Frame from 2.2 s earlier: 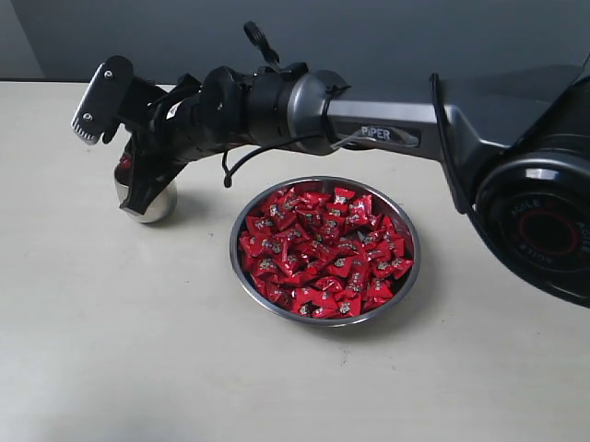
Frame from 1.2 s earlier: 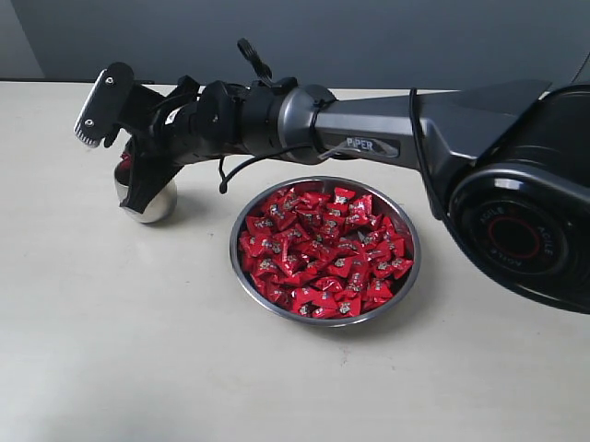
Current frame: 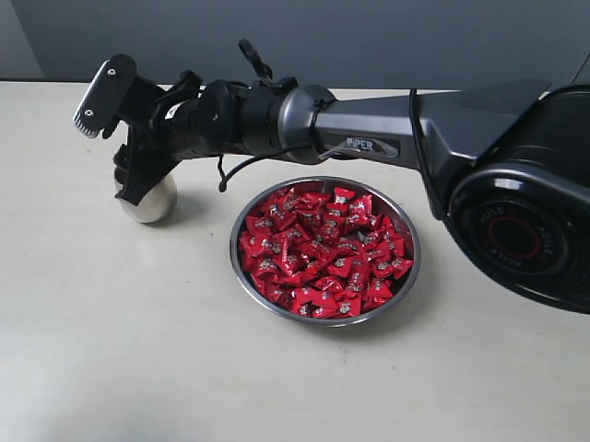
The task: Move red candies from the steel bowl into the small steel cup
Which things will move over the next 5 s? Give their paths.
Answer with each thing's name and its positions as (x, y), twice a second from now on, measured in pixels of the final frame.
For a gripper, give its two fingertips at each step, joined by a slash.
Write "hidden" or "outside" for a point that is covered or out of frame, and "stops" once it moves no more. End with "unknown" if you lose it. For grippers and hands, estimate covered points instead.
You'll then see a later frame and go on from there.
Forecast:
robot's right gripper: (118, 162)/(139, 125) (127, 131)/(127, 131) (203, 98)/(203, 98) (297, 109)/(297, 109) (371, 182)/(371, 182) (362, 230)/(362, 230) (350, 204)/(350, 204) (389, 178)/(389, 178) (372, 172)/(372, 172) (374, 190)/(374, 190) (354, 203)/(375, 191)

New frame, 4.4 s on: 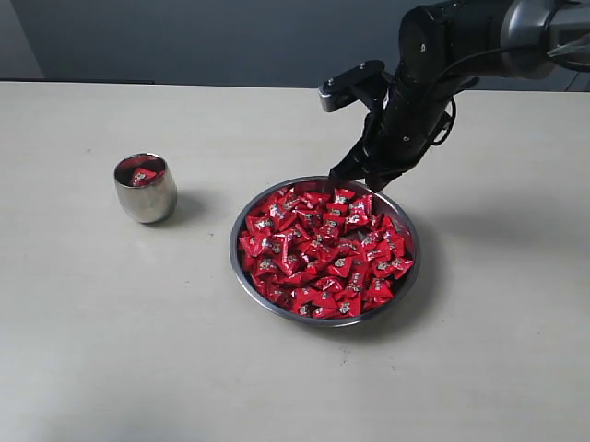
red wrapped candy: (343, 196) (342, 200) (340, 202) (339, 203) (339, 204) (338, 208) (339, 206) (341, 177) (323, 142) (248, 106) (187, 101)
robot's right gripper: (372, 189)/(372, 189) (357, 199)/(382, 183) (347, 215)/(367, 205) (345, 214)/(366, 204) (343, 227)/(363, 217) (343, 226)/(350, 223) (351, 222)/(357, 219) (355, 184)/(362, 180) (318, 144)/(324, 140) (248, 106)/(254, 102) (193, 99)/(199, 94)

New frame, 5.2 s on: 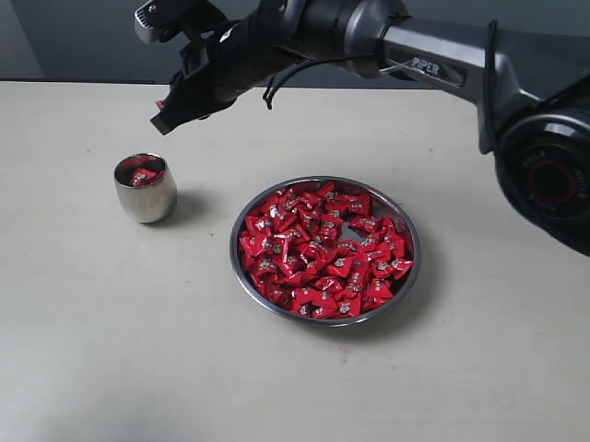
red wrapped candy: (166, 107) (146, 146) (126, 157) (130, 163) (132, 166) (135, 171) (140, 169) stops
robot's right gripper: (167, 110)/(173, 105) (147, 144)/(151, 139) (127, 155)/(131, 149) (125, 148)/(129, 143) (132, 162)/(136, 157) (128, 177)/(143, 157) (121, 141)/(137, 120) (144, 139)/(145, 139) (194, 134)/(194, 134) (202, 120)/(202, 120) (252, 122)/(252, 122)

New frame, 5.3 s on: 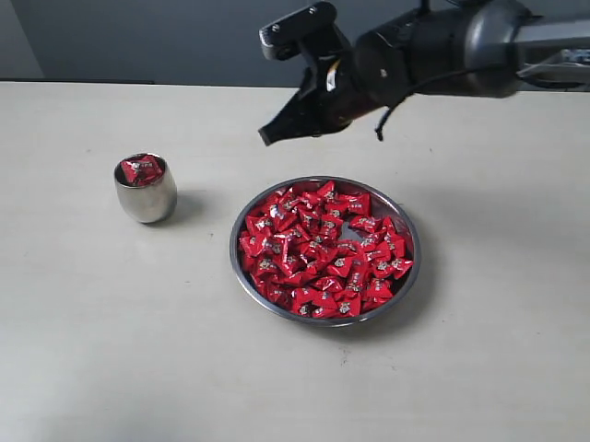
robot's right gripper: (299, 124)/(299, 124) (358, 184)/(358, 184) (369, 216)/(369, 216) (369, 216)/(369, 216) (364, 214)/(364, 214) (340, 231)/(340, 231) (324, 236)/(349, 212) (302, 234)/(327, 209) (308, 238)/(332, 215) (313, 237)/(337, 214) (321, 241)/(332, 231)

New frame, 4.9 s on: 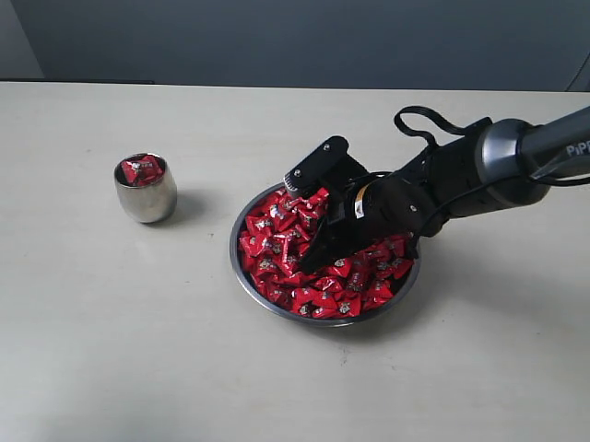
robot's right gripper: (320, 243)/(334, 230) (320, 237)/(331, 226) (326, 216)/(338, 206) (330, 162)/(343, 153) (249, 122)/(261, 113) (191, 132)/(202, 122) (139, 152)/(149, 139) (145, 148)/(156, 136) (140, 129)/(151, 119) (143, 160)/(153, 150) (132, 157)/(141, 147)

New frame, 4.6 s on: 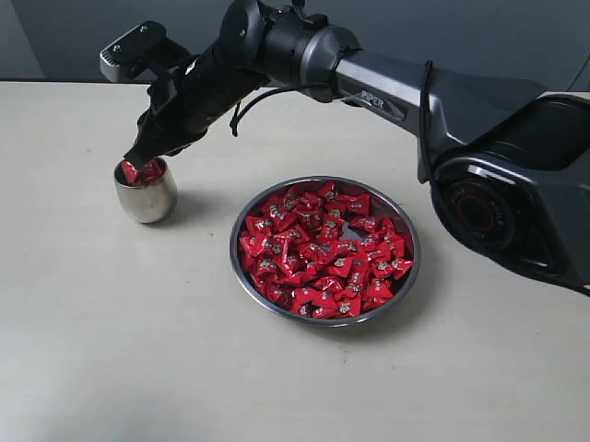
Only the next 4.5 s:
robot's right gripper: (137, 152)/(147, 143) (130, 159)/(139, 148) (130, 164)/(146, 144) (151, 128)/(154, 126) (207, 153)/(207, 153) (312, 168)/(312, 168) (341, 213)/(341, 213) (320, 222)/(320, 222) (320, 218)/(320, 218) (293, 219)/(293, 219)

